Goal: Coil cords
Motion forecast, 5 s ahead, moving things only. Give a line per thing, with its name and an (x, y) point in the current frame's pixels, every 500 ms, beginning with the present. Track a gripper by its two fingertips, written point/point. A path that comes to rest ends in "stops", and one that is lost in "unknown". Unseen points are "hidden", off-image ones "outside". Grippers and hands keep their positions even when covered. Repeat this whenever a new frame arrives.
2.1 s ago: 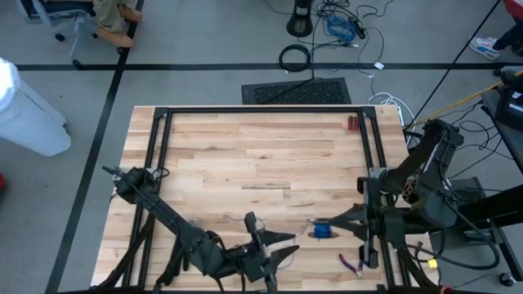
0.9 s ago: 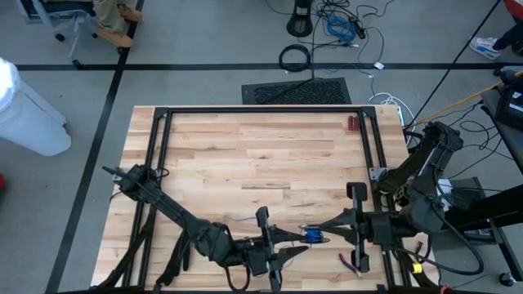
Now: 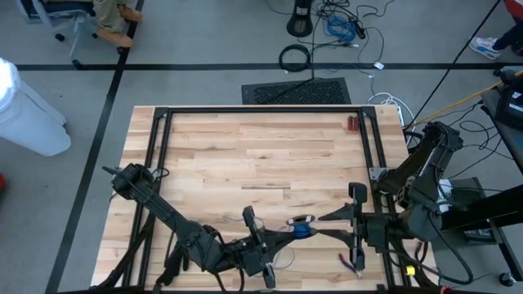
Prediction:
spool of blue wire: (302, 227) (295, 235) (297, 237) (296, 238) (295, 238) (295, 239) (295, 240) (296, 241) (294, 239) (304, 228) (313, 223)
robot's left gripper: (295, 236)/(295, 236) (289, 242)/(289, 242) (290, 244)/(290, 244) (290, 243)/(290, 243) (290, 243)/(290, 243) (290, 243)/(290, 244) (290, 242)/(290, 244) (290, 246)/(290, 247) (291, 244)/(291, 248) (286, 238)/(287, 245) (290, 235)/(291, 241)
robot's right gripper: (318, 230)/(318, 220) (319, 242)/(317, 232) (312, 238)/(310, 228) (304, 237)/(302, 227) (303, 232)/(303, 232) (303, 233)/(303, 232) (304, 237)/(302, 228) (302, 237)/(302, 236) (301, 232)/(301, 232) (304, 218)/(304, 218) (325, 217)/(325, 217)

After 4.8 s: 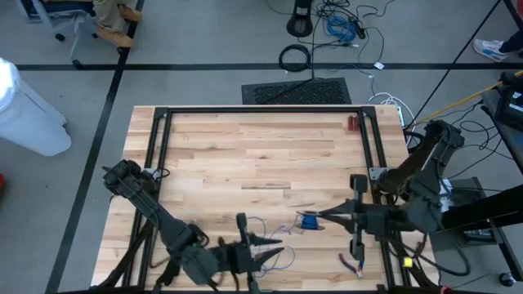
spool of blue wire: (310, 221) (319, 227) (323, 228) (323, 227) (324, 226) (324, 226) (307, 208) (289, 192) (279, 191) (274, 198) (271, 204)
robot's left gripper: (283, 242)/(284, 249) (298, 228)/(301, 241) (292, 224)/(297, 239) (293, 234)/(295, 250) (287, 226)/(291, 239) (289, 229)/(290, 233) (294, 217)/(294, 218) (299, 220)/(299, 220) (296, 240)/(296, 240) (285, 245)/(285, 245) (287, 232)/(287, 232)
robot's right gripper: (318, 214)/(318, 214) (331, 223)/(331, 223) (333, 222)/(333, 222) (334, 221)/(334, 221) (334, 220)/(334, 220) (334, 220)/(334, 220) (320, 210)/(320, 210) (299, 190)/(299, 190) (289, 186)/(289, 186) (283, 195)/(283, 195) (278, 201)/(278, 201)

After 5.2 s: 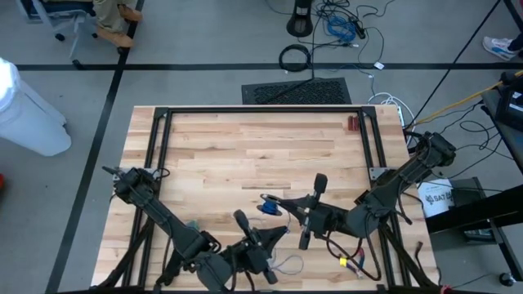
spool of blue wire: (270, 206) (272, 210) (288, 231) (296, 236) (299, 234) (313, 229) (324, 220) (323, 216) (323, 213) stops
robot's left gripper: (286, 229)/(286, 229) (256, 221)/(256, 221) (255, 224)/(255, 224) (255, 224)/(255, 224) (255, 232)/(258, 236) (273, 231)/(276, 237) (285, 229)/(288, 235) (293, 230)/(295, 235) (295, 226)/(297, 231) (293, 221)/(295, 226) (293, 220)/(295, 225)
robot's right gripper: (278, 201)/(278, 201) (280, 205)/(280, 205) (295, 225)/(295, 225) (303, 229)/(303, 229) (307, 227)/(307, 227) (321, 222)/(321, 222) (333, 213)/(333, 213) (332, 208)/(332, 208) stops

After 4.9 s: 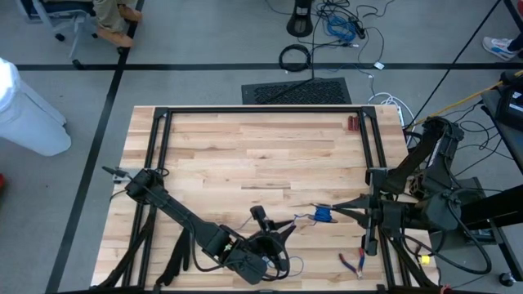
spool of blue wire: (323, 213) (316, 196) (310, 188) (299, 181) (290, 176) (284, 185) (280, 197) (280, 203) (280, 210) (283, 215) (295, 223)
thin blue cord: (279, 243) (281, 235) (284, 233) (285, 233) (285, 233) (282, 237) (279, 241) (279, 244) stops
robot's left gripper: (293, 220)/(295, 225) (295, 206)/(296, 208) (300, 200)/(300, 200) (308, 204)/(308, 204) (310, 210)/(310, 210) (301, 224)/(301, 224) (299, 225)/(299, 225) (295, 229)/(295, 229) (288, 224)/(288, 224) (283, 222)/(283, 222) (275, 230)/(275, 230)
robot's right gripper: (332, 208)/(332, 208) (326, 198)/(326, 198) (318, 182)/(318, 182) (313, 179)/(313, 179) (295, 171)/(295, 171) (288, 185)/(288, 185) (286, 190)/(286, 190) (284, 198)/(284, 198) (280, 204)/(280, 204) (285, 209)/(285, 209) (296, 216)/(296, 216)

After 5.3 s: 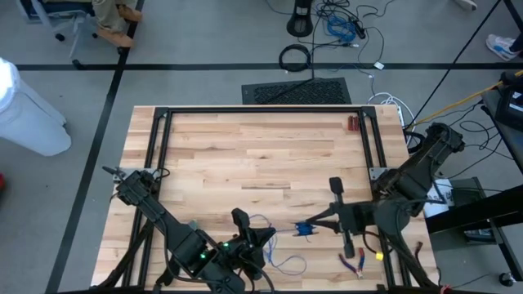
spool of blue wire: (304, 229) (307, 226) (311, 212) (317, 208) (325, 215) (334, 226) (337, 229) (337, 229) (335, 221) (334, 208) (334, 200)
thin blue cord: (278, 247) (279, 247) (282, 242) (285, 239) (294, 237) (305, 234) (306, 234) (303, 236) (298, 239) (292, 244) (265, 261)
robot's left gripper: (274, 230)/(275, 230) (274, 234)/(274, 237) (276, 236)/(277, 240) (289, 225)/(293, 234) (288, 227)/(292, 240) (272, 223)/(274, 235) (293, 231)/(295, 244) (305, 231)/(305, 243) (308, 235)/(308, 238) (294, 246)/(294, 246) (232, 275)/(232, 276)
robot's right gripper: (307, 222)/(307, 222) (310, 220)/(310, 220) (316, 205)/(316, 205) (325, 201)/(325, 201) (328, 199)/(328, 199) (341, 213)/(341, 213) (343, 222)/(343, 222) (343, 222)/(343, 222) (343, 222)/(343, 222) (341, 201)/(341, 201) (341, 194)/(341, 194)

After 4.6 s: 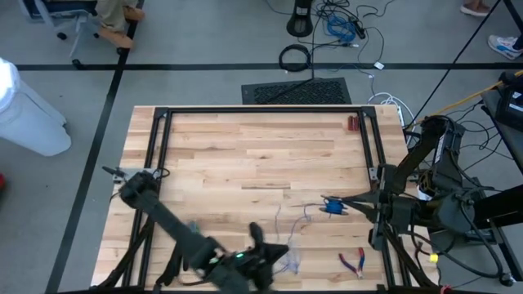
spool of blue wire: (333, 206) (334, 198) (337, 175) (339, 158) (337, 159) (337, 161) (332, 174) (331, 179) (330, 180) (330, 183) (329, 188)
thin blue cord: (291, 244) (262, 260) (252, 253) (259, 246) (271, 241) (292, 235) (299, 236) stops
robot's left gripper: (289, 248)/(289, 248) (222, 277)/(222, 278) (207, 285)/(207, 286) (203, 290)/(203, 290) (209, 279)/(212, 286) (262, 244)/(265, 256) (295, 207)/(299, 218) (306, 200)/(311, 213) (313, 192)/(317, 204) (315, 185)/(320, 196) (311, 185)/(312, 186)
robot's right gripper: (341, 200)/(341, 200) (342, 193)/(342, 193) (344, 169)/(344, 169) (346, 155)/(346, 155) (345, 155)/(345, 155) (345, 155)/(345, 155) (339, 171)/(339, 171) (337, 174)/(337, 174) (337, 174)/(337, 174) (336, 177)/(336, 177) (335, 182)/(335, 182)

